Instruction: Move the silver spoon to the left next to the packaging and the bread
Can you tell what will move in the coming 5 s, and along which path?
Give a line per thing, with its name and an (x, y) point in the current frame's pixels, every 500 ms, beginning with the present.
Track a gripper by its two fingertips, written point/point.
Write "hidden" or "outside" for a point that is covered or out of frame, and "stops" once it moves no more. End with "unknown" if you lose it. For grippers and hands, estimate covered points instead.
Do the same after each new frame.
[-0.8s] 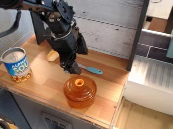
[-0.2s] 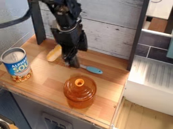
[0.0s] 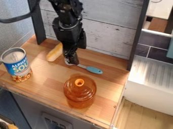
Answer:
silver spoon with blue handle: (83, 66) (83, 66) (83, 66) (83, 66) (83, 65) (89, 59) (84, 57) (79, 54) (71, 51) (61, 53) (52, 52)
bread roll: (57, 51) (57, 51) (57, 51) (57, 51) (57, 51) (57, 51) (56, 51) (54, 51) (50, 50) (41, 50) (36, 49)
black robot gripper: (74, 64)/(83, 48) (82, 68)/(88, 55) (88, 72)/(92, 61) (92, 74)/(97, 65) (93, 73)/(96, 68) (99, 66)/(103, 61) (93, 62)/(97, 57) (87, 58)/(92, 53) (80, 54)/(84, 49) (71, 57)/(75, 52) (62, 55)/(66, 49)

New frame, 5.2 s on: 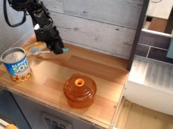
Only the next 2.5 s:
silver spoon with blue handle: (49, 51) (46, 49) (53, 56) (58, 61) stops
black robot gripper: (59, 54)/(63, 48) (57, 51)/(60, 46) (63, 58)/(66, 53) (67, 63)/(71, 56) (67, 56)/(72, 46) (67, 51)/(72, 38)

